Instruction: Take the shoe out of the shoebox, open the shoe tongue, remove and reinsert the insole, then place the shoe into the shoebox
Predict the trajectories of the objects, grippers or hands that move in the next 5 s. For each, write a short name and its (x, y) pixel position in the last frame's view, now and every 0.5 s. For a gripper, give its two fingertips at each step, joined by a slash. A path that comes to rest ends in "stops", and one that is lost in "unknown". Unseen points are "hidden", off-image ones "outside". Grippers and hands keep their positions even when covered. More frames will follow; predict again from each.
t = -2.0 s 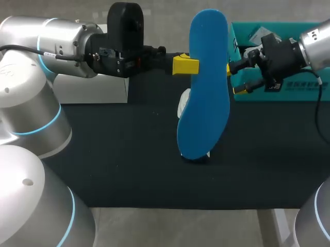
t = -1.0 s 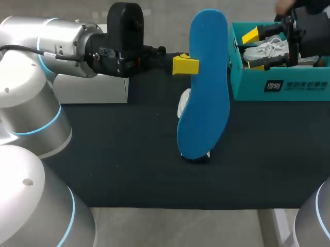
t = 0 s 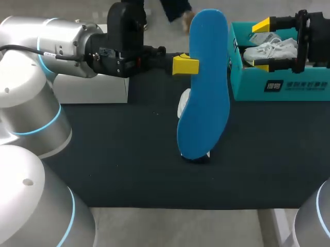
blue and black insole: (206, 86) (206, 86) (197, 70) (199, 61) (200, 58) (205, 58) (209, 66) (222, 58) (226, 66) (229, 66) (228, 81)
robot's left gripper: (198, 66)/(198, 66) (198, 66)/(198, 66) (191, 60)/(191, 60) (194, 57)/(194, 57) (193, 60)/(193, 60) (193, 58)/(193, 58) (200, 68)/(200, 68) (215, 65)/(215, 65) (220, 73)/(220, 73) (225, 72)/(224, 74) (213, 51)/(197, 71)
robot's right gripper: (252, 32)/(253, 62) (250, 35)/(251, 64) (250, 36)/(251, 64) (250, 36)/(251, 64) (250, 36)/(251, 64) (250, 36)/(251, 64) (250, 34)/(250, 63) (239, 33)/(239, 61) (237, 43)/(237, 53) (236, 49)/(236, 51) (234, 60)/(234, 62)

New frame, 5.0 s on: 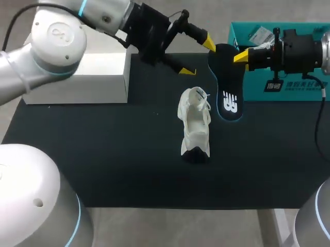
blue and black insole: (228, 81) (224, 82) (223, 79) (223, 79) (222, 80) (221, 81) (222, 81) (222, 81) (223, 73) (225, 60) (224, 60)
robot's left gripper: (213, 51)/(197, 71) (219, 34)/(190, 53) (237, 27)/(203, 39) (235, 28)/(201, 38) (240, 36)/(205, 42) (243, 34)/(208, 38) (246, 25)/(210, 34) (217, 7)/(185, 27) (204, 13)/(181, 38) (220, 24)/(207, 49) (219, 32)/(218, 50)
robot's right gripper: (234, 60)/(234, 62) (229, 64)/(229, 65) (228, 58)/(228, 59) (229, 59)/(230, 61) (228, 60)/(228, 61) (228, 60)/(228, 62) (228, 59)/(228, 61) (229, 63)/(229, 64) (237, 47)/(237, 48) (237, 39)/(236, 40) (231, 42)/(231, 44)

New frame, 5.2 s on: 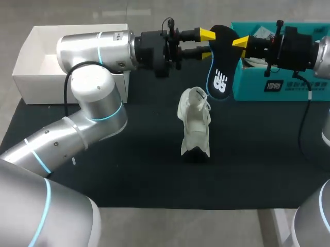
blue and black insole: (224, 61) (223, 63) (223, 65) (221, 67) (218, 68) (208, 68) (205, 70) (205, 73) (205, 74) (206, 77) (208, 80)
robot's left gripper: (215, 38)/(215, 49) (219, 45)/(218, 51) (220, 45)/(219, 54) (223, 51)/(223, 52) (216, 55)/(216, 56) (206, 55)/(206, 56) (202, 57)/(202, 58) (203, 60)/(203, 61) stops
robot's right gripper: (233, 44)/(232, 45) (232, 46)/(232, 48) (231, 46)/(231, 47) (232, 44)/(232, 46) (243, 42)/(241, 62) (260, 48)/(258, 74) (284, 57)/(281, 80) (283, 67)/(285, 88) (313, 59)/(321, 82) stops

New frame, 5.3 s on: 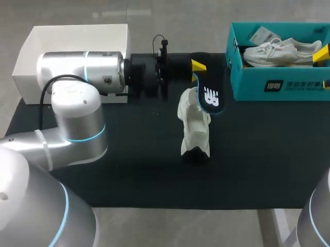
blue and black insole: (209, 82) (203, 111) (201, 122) (199, 124) (200, 130) (202, 135) (201, 130) (200, 124) (200, 125) (199, 124) (198, 122)
robot's left gripper: (206, 71)/(206, 72) (198, 105)/(198, 106) (197, 110)/(196, 111) (198, 114)/(197, 115) (199, 125)/(199, 126) (201, 128)/(201, 129) (199, 124)/(199, 125) (198, 122)/(198, 123) (202, 117)/(200, 127) (197, 126)/(197, 127) (196, 123)/(196, 124)

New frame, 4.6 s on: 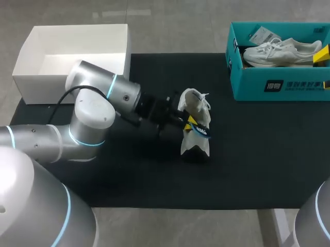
robot's left gripper: (196, 126)/(196, 127) (197, 123)/(197, 124) (199, 118)/(197, 125) (199, 122)/(198, 125) (196, 124)/(195, 125) (201, 116)/(197, 127) (197, 121)/(194, 129) (195, 124)/(195, 124) (201, 117)/(196, 128) (197, 126)/(197, 126) (195, 124)/(195, 124)

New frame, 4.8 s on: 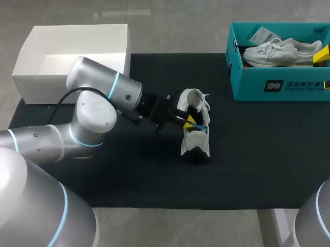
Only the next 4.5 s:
robot's left gripper: (195, 125)/(195, 125) (196, 124)/(196, 125) (197, 119)/(194, 125) (195, 130)/(195, 130) (201, 122)/(198, 128) (197, 123)/(194, 129) (196, 133)/(196, 133) (200, 115)/(194, 125) (192, 114)/(192, 114) (193, 112)/(193, 112)

